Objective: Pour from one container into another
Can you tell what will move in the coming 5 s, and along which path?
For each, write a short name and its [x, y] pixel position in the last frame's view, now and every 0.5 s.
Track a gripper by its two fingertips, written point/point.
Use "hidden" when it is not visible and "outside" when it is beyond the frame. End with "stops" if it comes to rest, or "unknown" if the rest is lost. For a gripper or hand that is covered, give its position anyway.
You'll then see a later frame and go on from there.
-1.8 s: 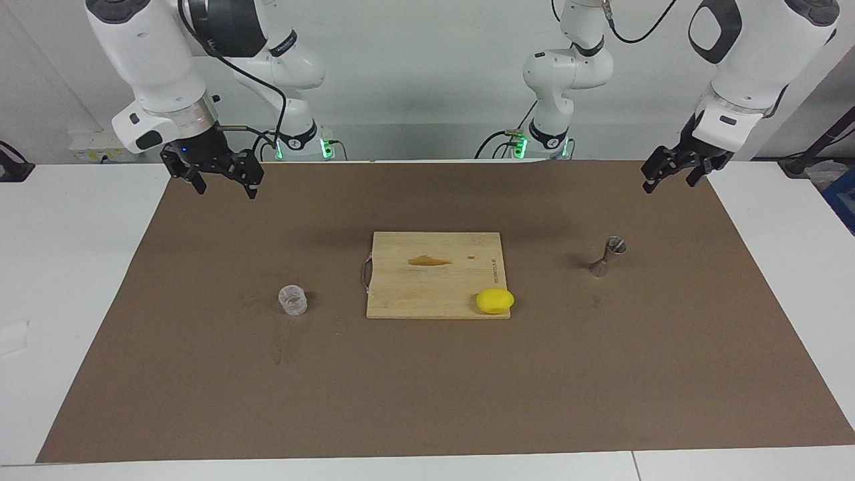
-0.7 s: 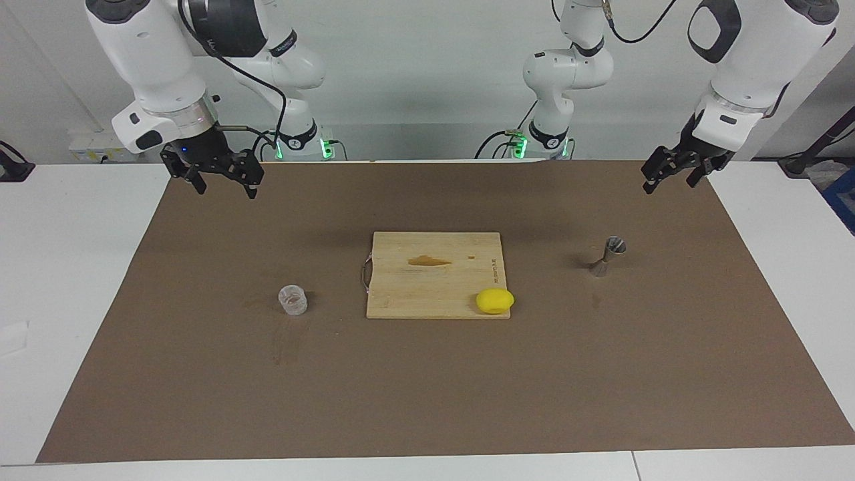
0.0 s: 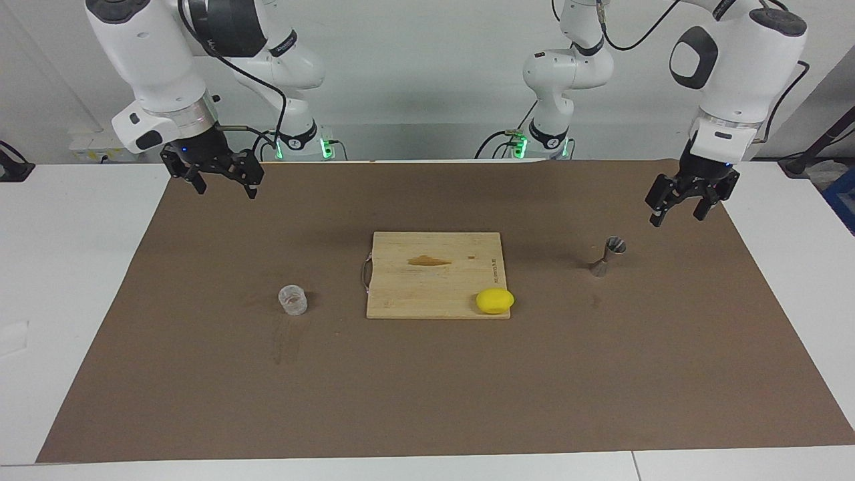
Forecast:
robot's left gripper: [658, 222]/[698, 216] [661, 226]/[700, 219] [655, 225]/[694, 219] [618, 216]/[659, 213] [595, 206]/[637, 205] [590, 198]/[630, 209] [602, 187]/[636, 212] [618, 192]/[644, 225] [621, 195]/[640, 231] [629, 214]/[645, 248] [613, 219]/[629, 251]

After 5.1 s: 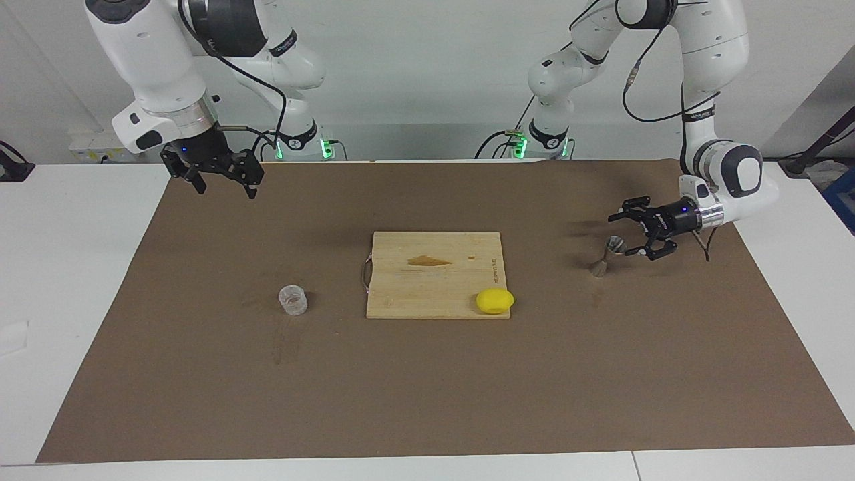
metal jigger: [608, 257] [608, 257] [608, 257] [608, 257] [608, 256] [605, 255] [590, 252] [562, 249] [514, 245] [468, 246] [429, 248]
robot's left gripper: [611, 221]/[627, 252] [605, 223]/[622, 253] [609, 232]/[631, 262] [606, 234]/[627, 264] [605, 240]/[620, 261] [605, 244]/[616, 258] [591, 241]/[600, 255] [553, 234]/[559, 250] [511, 229]/[515, 245] [454, 234]/[457, 251] [415, 235]/[420, 250]

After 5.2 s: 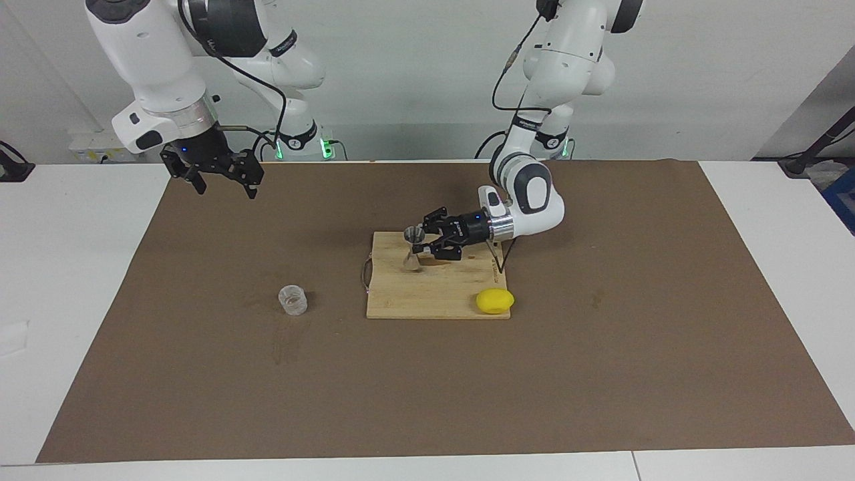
robot's left gripper: [408, 236]/[413, 251] [401, 237]/[405, 251] [403, 237]/[411, 258] [420, 243]/[432, 270] [458, 238]/[470, 265] [515, 221]/[523, 248] [587, 192]/[593, 224] [639, 179]/[652, 214] [650, 159]/[677, 192] [637, 148]/[679, 170] [668, 152]/[715, 166]
robot's right gripper: [204, 190]/[251, 195] [204, 190]/[251, 195] [204, 190]/[251, 195] [204, 190]/[251, 195] [203, 192]/[247, 201] [239, 211]/[259, 233] [250, 263]/[253, 295] [266, 283]/[264, 317] [285, 285]/[283, 318] [296, 287]/[292, 316] [302, 286]/[300, 305]

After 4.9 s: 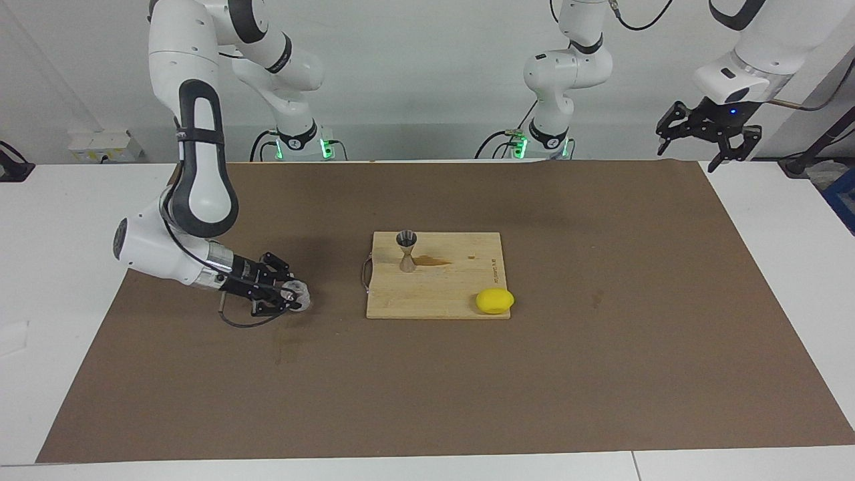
small clear glass: [297, 297] [330, 273] [375, 253] [389, 246] [385, 246] [382, 245] [385, 239] stops
robot's left gripper: [663, 152]/[710, 167] [672, 150]/[718, 162] [669, 165]/[714, 169] [668, 185]/[712, 187] stops
robot's right gripper: [300, 288]/[299, 307] [337, 263]/[336, 283] [374, 249]/[376, 267] [387, 241]/[393, 259] [386, 239]/[393, 256] [383, 238]/[393, 253] [384, 233]/[396, 247] stops

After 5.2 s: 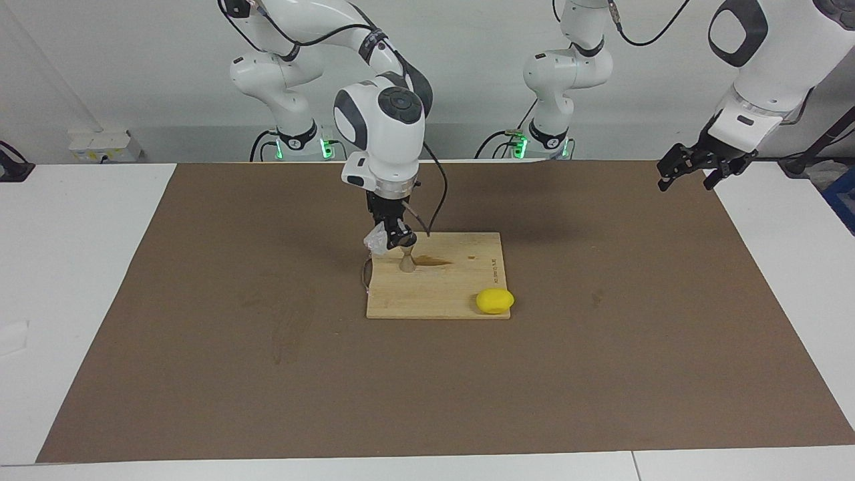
small clear glass: [378, 239] [331, 265] [297, 283] [286, 293] stops
robot's right gripper: [379, 233]/[389, 249] [350, 256]/[355, 273] [301, 275]/[303, 292] [290, 282]/[291, 301] [277, 278]/[276, 311] [268, 267]/[275, 296] [266, 265]/[296, 280] [222, 232]/[265, 237] [211, 203]/[257, 207] [216, 195]/[264, 196] [216, 195]/[264, 196]

